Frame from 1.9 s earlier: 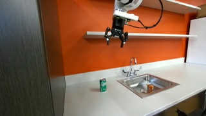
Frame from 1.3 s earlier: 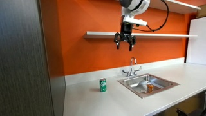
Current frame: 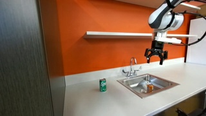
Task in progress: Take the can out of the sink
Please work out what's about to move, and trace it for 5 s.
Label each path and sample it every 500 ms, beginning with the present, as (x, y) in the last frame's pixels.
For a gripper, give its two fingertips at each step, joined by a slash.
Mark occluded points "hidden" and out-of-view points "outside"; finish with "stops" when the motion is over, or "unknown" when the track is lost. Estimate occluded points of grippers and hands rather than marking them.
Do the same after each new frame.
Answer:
gripper: (160, 65)/(149, 63) (161, 70)/(150, 69) (158, 75)/(149, 75) (157, 77)/(148, 77) (157, 79)/(148, 79) (157, 81)/(148, 81) (157, 81)/(148, 81) (157, 82)/(148, 82) (158, 84)/(149, 84) (156, 85)/(147, 85) (156, 86)/(147, 86)

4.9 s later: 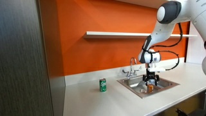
orange soda can: (150, 89) (150, 89) (150, 89) (150, 89) (150, 89) (150, 89) (150, 89) (150, 89) (150, 88) (150, 85) (150, 82)
gripper: (156, 86)/(147, 86) (156, 86)/(147, 87) (155, 86)/(147, 87) (155, 87)/(147, 87) (155, 87)/(147, 87) (155, 87)/(147, 88) (154, 88)/(148, 89) (154, 88)/(148, 89) (154, 88)/(148, 88) (153, 83)/(148, 84) (154, 81)/(149, 81)

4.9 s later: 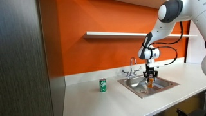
orange soda can: (150, 82) (149, 81) (148, 79) (147, 77) (142, 78) (137, 78) (132, 80) (129, 83) (127, 86) (126, 89) (127, 89)
gripper: (154, 81)/(149, 82) (154, 79)/(148, 80) (152, 77)/(147, 78) (150, 75)/(145, 77) (145, 75)/(141, 76) (139, 75)/(135, 77) (135, 77)/(131, 79) (131, 80)/(128, 83) (128, 83)/(126, 85) (128, 85)/(126, 88) (128, 86)/(126, 89)

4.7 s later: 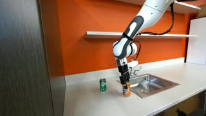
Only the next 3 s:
gripper: (128, 85)/(126, 88) (129, 85)/(126, 89) (129, 84)/(126, 88) (128, 80)/(125, 84) (127, 77)/(124, 81) (132, 74)/(128, 77) (139, 72)/(134, 75)

